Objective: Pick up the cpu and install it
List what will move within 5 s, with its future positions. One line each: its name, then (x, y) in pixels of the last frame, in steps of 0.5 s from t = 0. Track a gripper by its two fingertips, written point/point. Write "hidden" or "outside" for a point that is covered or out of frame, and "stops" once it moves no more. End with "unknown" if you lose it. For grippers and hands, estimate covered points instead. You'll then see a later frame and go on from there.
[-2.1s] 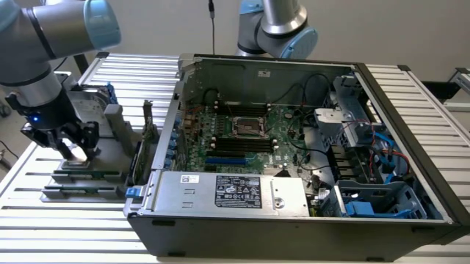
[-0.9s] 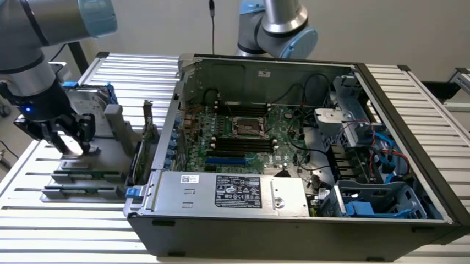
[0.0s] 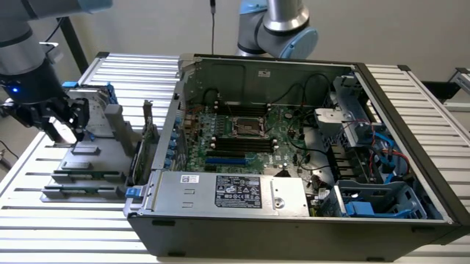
silver square CPU chip: (66, 134) (67, 127) (71, 120) (76, 112) (82, 105) (88, 98) (96, 93) (110, 92) (123, 90) (136, 89) (149, 89)
gripper: (81, 141)/(59, 141) (81, 133)/(58, 133) (84, 126)/(61, 125) (90, 118)/(65, 117) (96, 109)/(70, 108) (103, 100)/(77, 99) (113, 94)/(86, 92) (124, 91)/(97, 90) (138, 91)/(111, 89) (151, 91)/(125, 89) (164, 90)/(138, 89)

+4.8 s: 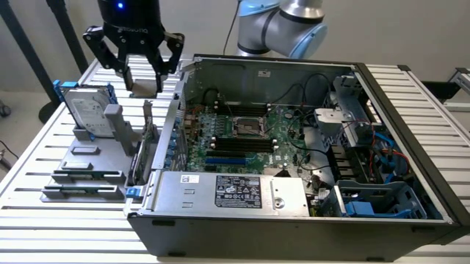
silver square CPU chip: (144, 89) (157, 88) (171, 88) (184, 88) (196, 87) (208, 87) (220, 86) (231, 86) (237, 84) (242, 84) (246, 85)
gripper: (159, 91)/(133, 89) (172, 90)/(146, 89) (185, 90)/(159, 89) (198, 91)/(173, 89) (211, 91)/(186, 90) (223, 91)/(199, 90) (234, 91)/(212, 90) (242, 89)/(221, 88) (248, 87)/(227, 86) (252, 87)/(232, 86) (256, 88)/(236, 87)

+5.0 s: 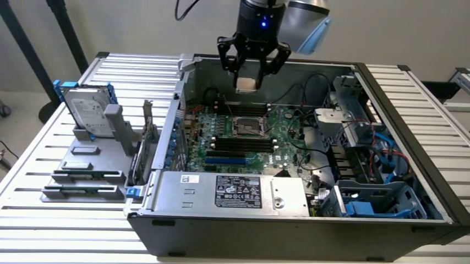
silver square CPU chip: (246, 85) (247, 86) (249, 87) (250, 88) (250, 91) stops
gripper: (256, 88)/(236, 87) (259, 90)/(239, 89) (260, 91)/(240, 89) (259, 92)/(240, 90) (259, 94)/(240, 92) (260, 95)/(241, 94) stops

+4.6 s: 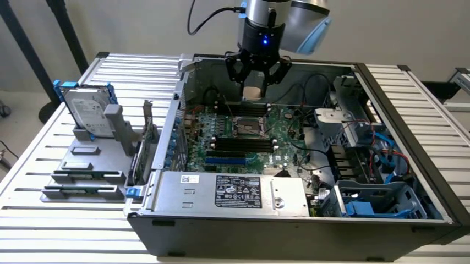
silver square CPU chip: (251, 93) (250, 94) (250, 95) (249, 97) (249, 97) (249, 99) (249, 100) (249, 102) stops
gripper: (261, 97)/(243, 96) (260, 97)/(241, 96) (259, 99)/(240, 98) (259, 100)/(240, 98) (259, 102)/(240, 99) (259, 104)/(241, 100) (259, 105)/(241, 100) (259, 107)/(242, 101) (259, 108)/(243, 101) stops

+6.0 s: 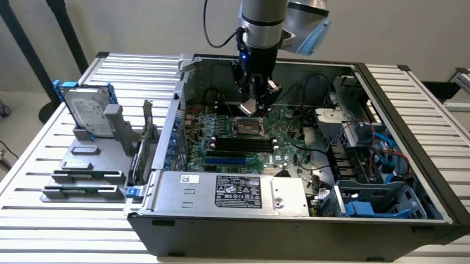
silver square CPU chip: (249, 107) (249, 108) (249, 109) (249, 110) (249, 111) (249, 112) (250, 113) (249, 114) stops
gripper: (258, 114)/(246, 104) (257, 116)/(246, 105) (257, 117)/(247, 106) (256, 118)/(248, 107) (256, 120)/(249, 108) (255, 121)/(250, 109) (254, 123)/(251, 110) (254, 124)/(252, 112) (253, 125)/(251, 113) stops

